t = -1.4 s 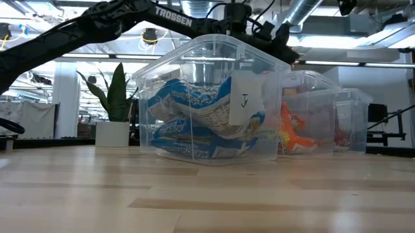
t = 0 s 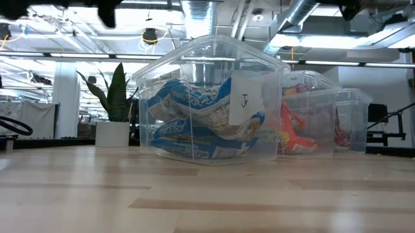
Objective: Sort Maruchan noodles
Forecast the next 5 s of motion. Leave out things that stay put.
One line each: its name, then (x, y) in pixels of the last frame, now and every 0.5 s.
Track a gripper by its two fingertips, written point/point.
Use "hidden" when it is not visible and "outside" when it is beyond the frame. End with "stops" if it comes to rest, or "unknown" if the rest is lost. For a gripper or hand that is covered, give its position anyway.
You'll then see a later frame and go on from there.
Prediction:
robot's left gripper: outside (104, 11)/(104, 11) (103, 21)/(103, 21) (103, 21)/(103, 21) (103, 26)/(103, 26) (99, 54)/(99, 54) (94, 54)/(94, 54) stops
robot's right gripper: outside/(316, 1) (316, 0)/(315, 2) (335, 35)/(334, 36) (331, 34)/(330, 35) (330, 48)/(330, 49) (329, 60)/(328, 61) stops

